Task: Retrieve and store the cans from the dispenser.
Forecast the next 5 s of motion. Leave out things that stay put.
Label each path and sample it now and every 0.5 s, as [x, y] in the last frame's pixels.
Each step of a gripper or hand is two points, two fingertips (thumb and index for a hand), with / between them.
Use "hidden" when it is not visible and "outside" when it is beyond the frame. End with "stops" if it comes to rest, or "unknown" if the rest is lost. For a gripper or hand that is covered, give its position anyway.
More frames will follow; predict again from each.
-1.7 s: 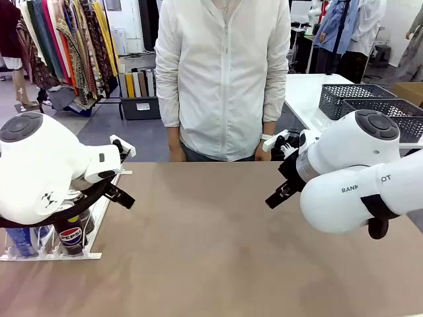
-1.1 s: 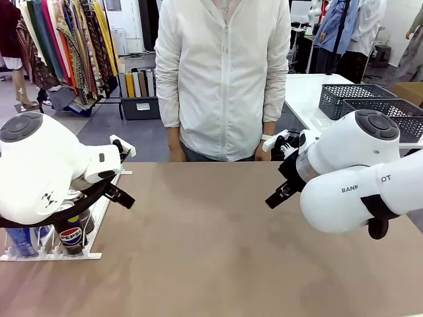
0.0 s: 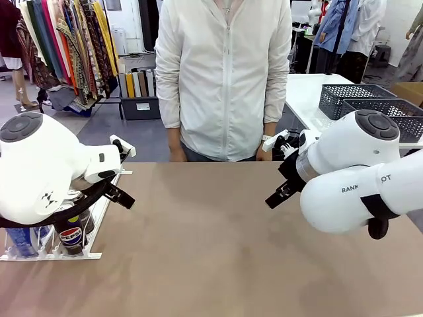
dark gray perforated basket: [383, 121] [383, 121] [383, 121] [383, 121] [382, 120] [373, 123] [356, 164] [342, 189] [329, 211] stops
hand on the left: [186, 166]/[182, 175] [193, 166]/[189, 176] [200, 167]/[196, 176] [267, 153]/[266, 163] [359, 111]/[369, 124] [347, 112]/[360, 123] [306, 133]/[310, 148] [291, 149]/[290, 166] [282, 164]/[278, 184] [237, 151]/[235, 160] [186, 168]/[182, 178]
hand on the right: [257, 162]/[260, 171] [263, 161]/[267, 169] [269, 160]/[273, 166] [294, 136]/[298, 144] [344, 93]/[343, 103] [339, 99]/[340, 106] [337, 127]/[343, 129] [336, 147]/[343, 150] [336, 165]/[343, 170] [300, 148]/[304, 158] [265, 162]/[268, 171]
robot's left gripper: [132, 207]/[110, 193] [149, 204]/[127, 203] outside outside outside outside [10, 144]/outside [59, 180]/[21, 178] [77, 189]/[40, 193] [84, 204]/[48, 209] [87, 216]/[51, 219]
robot's right gripper: [290, 189]/[269, 205] [283, 201]/[264, 197] [409, 134]/[418, 103] outside outside stops

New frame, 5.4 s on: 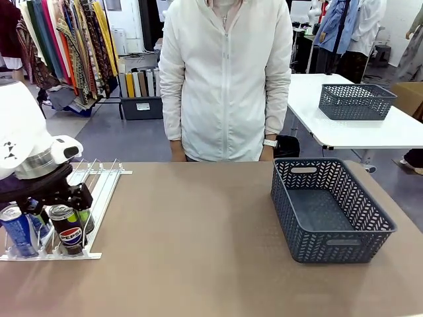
black Pepsi can: [69, 228] [60, 222] [51, 217] [36, 201] [20, 175] [23, 167] [68, 153] [184, 155] [208, 192] [208, 192] [208, 195]
black Pepsi can: [77, 210] [76, 213] [75, 216] [73, 221] [69, 228] stops
hand on the left: [186, 171]/[182, 180] [194, 172]/[190, 181] [201, 173]/[197, 182] [212, 174]/[208, 182] [218, 175]/[214, 183] [212, 176]/[208, 184] [207, 178]/[203, 186] [206, 178]/[202, 187] [204, 178]/[200, 186] stops
hand on the right: [260, 164]/[264, 174] [265, 164]/[269, 173] [270, 164]/[274, 173] [279, 164]/[283, 174] [286, 168]/[289, 177] [281, 169]/[284, 178] [277, 168]/[280, 178] stops
robot's left gripper: [84, 218]/[48, 221] [80, 221]/[56, 222] [79, 220]/[55, 221] [49, 194]/[20, 195] [24, 147]/outside [31, 158]/[1, 159] [87, 134]/[61, 136] [205, 156]/[186, 153] [218, 190]/[202, 184] [218, 190]/[202, 183] [220, 189]/[200, 180]

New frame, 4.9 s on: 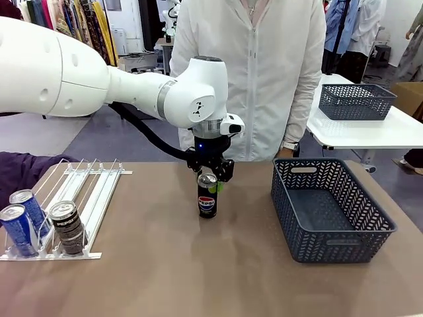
black Pepsi can: [208, 195] [208, 195] [208, 195] [208, 195] [208, 195] [264, 158] [285, 168] [307, 179] [325, 187] stops
hand on the left: [202, 177]/[198, 186] [202, 176]/[198, 185] [202, 174]/[198, 183] [211, 149]/[208, 161] [225, 182]/[196, 195] [267, 137]/[270, 154] [257, 138]/[258, 152] [246, 139]/[247, 151] [229, 146]/[228, 156] [184, 178]/[180, 187] [182, 181]/[178, 189]
hand on the right: [277, 166]/[280, 176] [278, 166]/[281, 176] [277, 166]/[280, 176] [276, 166]/[280, 176] [278, 164]/[281, 173] [281, 163]/[284, 172] [277, 164]/[281, 173] [274, 164]/[277, 173] [269, 164]/[272, 174] [259, 164]/[263, 173] [260, 165]/[264, 174]
robot's left gripper: [219, 190]/[201, 182] [223, 185]/[199, 174] [198, 122]/[169, 119] [84, 87]/[72, 107] [17, 135]/[28, 161] [23, 126]/[31, 152] [22, 127]/[29, 153] [39, 148]/[21, 163] [75, 188]/[41, 196] [79, 211]/[44, 216] [82, 215]/[47, 220]

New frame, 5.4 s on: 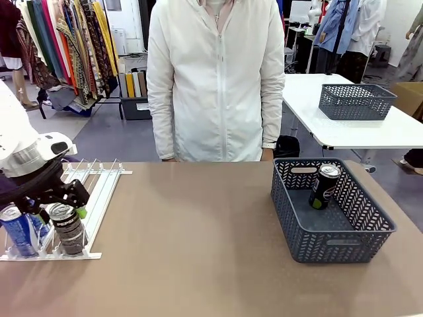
black Pepsi can: [69, 228] [57, 208] [46, 188] [37, 173] [40, 174] [108, 166] [171, 171] [196, 186] [199, 193] [201, 197] [201, 197]
hand on the left: [180, 183]/[176, 192] [186, 183]/[182, 192] [192, 183]/[189, 192] [198, 183]/[194, 192] [202, 182]/[198, 190] [204, 182]/[200, 190] [205, 181]/[201, 190] [207, 181]/[203, 189] [207, 180]/[203, 189] [211, 171]/[205, 181] [216, 165]/[199, 174]
hand on the right: [260, 166]/[264, 176] [263, 166]/[266, 176] [265, 166]/[268, 176] [269, 167]/[273, 177] stops
robot's left gripper: [83, 216]/[49, 220] [79, 218]/[56, 221] [72, 200]/[48, 202] [45, 152]/[16, 154] [51, 166]/[23, 167] [118, 152]/[95, 152] [200, 161]/[179, 159] [211, 186]/[193, 181] [213, 192]/[194, 188] [213, 183]/[187, 179] [182, 135]/[149, 138]

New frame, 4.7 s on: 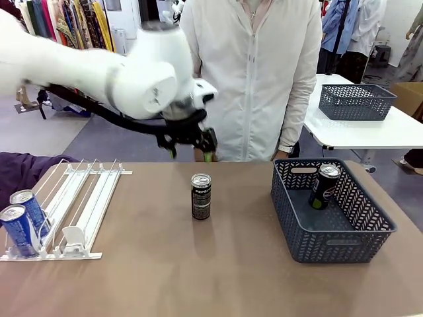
black Pepsi can: [201, 197] [201, 197] [219, 182] [255, 183] [291, 185] [298, 185] stops
hand on the left: [215, 163]/[206, 174] [216, 166]/[195, 174] [223, 162]/[216, 182] [260, 163]/[255, 178] [297, 164]/[294, 175] [248, 163]/[244, 173] [194, 172]/[190, 181] [187, 178]/[183, 187] [188, 177]/[184, 185] [222, 157]/[218, 166] [270, 153]/[270, 173]
hand on the right: [272, 168]/[276, 177] [273, 167]/[276, 176] [276, 166]/[280, 175] [279, 165]/[282, 174] [281, 163]/[284, 173] [271, 165]/[274, 174] [261, 166]/[265, 175] [261, 166]/[265, 175] [261, 163]/[265, 171] [276, 152]/[280, 158] [332, 152]/[344, 159]
robot's left gripper: [207, 163]/[178, 159] [153, 122]/[123, 133] [19, 117]/[23, 148] outside outside outside outside outside [20, 203]/outside [33, 224]/outside [35, 227]/outside

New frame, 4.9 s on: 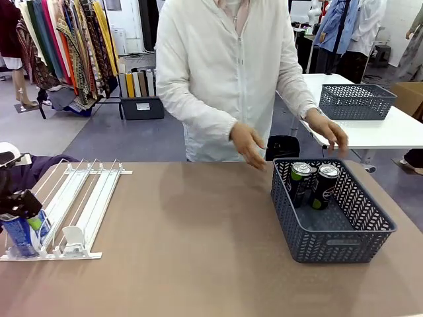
dark gray perforated basket: [329, 211] [330, 211] [332, 194] [349, 152] [375, 125] [380, 121] stops
black Pepsi can: [325, 187] [325, 187] [324, 172] [335, 137] [353, 116] [359, 114] [365, 114] stops
black Pepsi can: [298, 185] [298, 185] [300, 171] [322, 139] [353, 121] [364, 119] [371, 119] stops
blue soda can: [20, 230] [20, 230] [20, 230] [15, 225] [7, 217] hidden [0, 178] [26, 179] [158, 169] [204, 192] [215, 202]
blue soda can: [30, 213] [30, 213] [31, 213] [32, 215] [26, 223] [20, 231] stops
hand on the left: [265, 147]/[266, 164] [281, 165]/[279, 190] [282, 152]/[286, 176] [312, 127]/[322, 144] [361, 120]/[370, 126] [361, 121]/[366, 127] [329, 129]/[328, 139] [242, 168]/[238, 178] [182, 179]/[178, 188] [176, 178]/[172, 186] [181, 178]/[177, 186]
hand on the right: [332, 145]/[343, 153] [333, 166]/[347, 171] [330, 151]/[345, 157] [327, 120]/[341, 122] [335, 103]/[344, 103] [332, 107]/[338, 111] [319, 124]/[325, 130] [280, 157]/[283, 163] [257, 166]/[261, 175] [255, 166]/[259, 175] [261, 164]/[266, 173]
robot's left gripper: [36, 227]/[0, 232] [35, 226]/outside [29, 226]/[7, 228] [26, 222]/[4, 224] outside outside outside outside [162, 163]/[145, 163] [213, 191]/[196, 189] [225, 201]/[208, 197]

